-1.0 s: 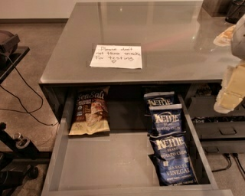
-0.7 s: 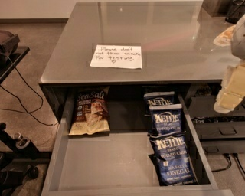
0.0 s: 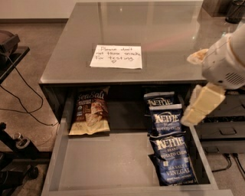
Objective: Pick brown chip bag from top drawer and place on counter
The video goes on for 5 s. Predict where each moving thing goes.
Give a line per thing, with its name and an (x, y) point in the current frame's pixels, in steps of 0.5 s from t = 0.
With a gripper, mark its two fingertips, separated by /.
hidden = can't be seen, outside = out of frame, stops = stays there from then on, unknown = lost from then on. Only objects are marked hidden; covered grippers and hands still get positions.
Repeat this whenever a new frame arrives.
robot gripper: (185, 122)/(189, 59) (167, 127)/(175, 68) (149, 132)/(160, 77) (132, 136)/(146, 86) (112, 136)/(127, 90) (94, 134)/(111, 93) (85, 135)/(101, 95) (81, 134)/(97, 97) (86, 132)/(103, 98) (86, 131)/(104, 98) (87, 129)/(104, 99)

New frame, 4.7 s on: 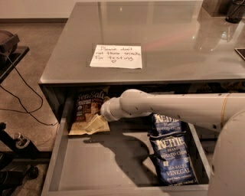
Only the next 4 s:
brown chip bag: (90, 112) (90, 112) (90, 112) (89, 112) (91, 115) (94, 120) (96, 124) (96, 126) (96, 131)
robot gripper: (86, 131)/(105, 98) (87, 128)/(104, 100) (87, 126)/(103, 101) (89, 121)/(99, 105) (92, 121)/(99, 109) (95, 123)/(100, 114) (98, 126)/(101, 118) (98, 127)/(101, 119) (98, 131)/(101, 122)

